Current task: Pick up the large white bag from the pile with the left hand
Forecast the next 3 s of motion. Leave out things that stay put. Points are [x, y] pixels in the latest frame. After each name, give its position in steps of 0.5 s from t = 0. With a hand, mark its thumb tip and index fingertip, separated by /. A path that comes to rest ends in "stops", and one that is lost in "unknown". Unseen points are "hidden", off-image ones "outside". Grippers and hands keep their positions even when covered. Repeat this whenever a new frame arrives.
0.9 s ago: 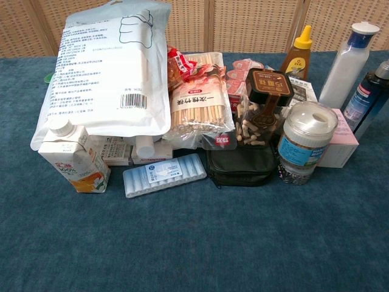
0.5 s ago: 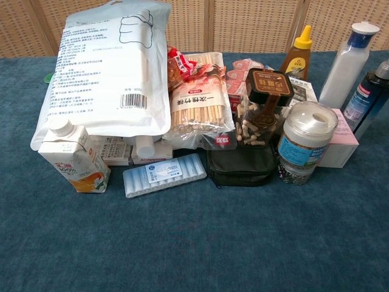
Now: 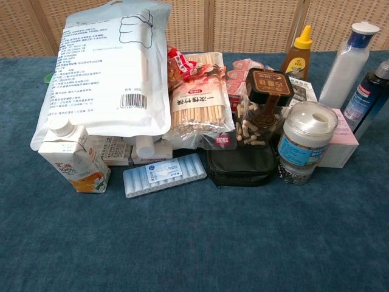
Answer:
large white bag: [106, 74] [106, 74] [106, 74] [126, 68] [138, 67] [135, 38] [112, 9]
dark spice bottle: hidden hidden hidden hidden hidden [70, 83] [59, 98]
left robot hand: outside [0, 119]/[16, 53] [41, 114]/[70, 60] [76, 108]/[109, 55] [103, 97]/[134, 57] [114, 60]/[130, 15] outside

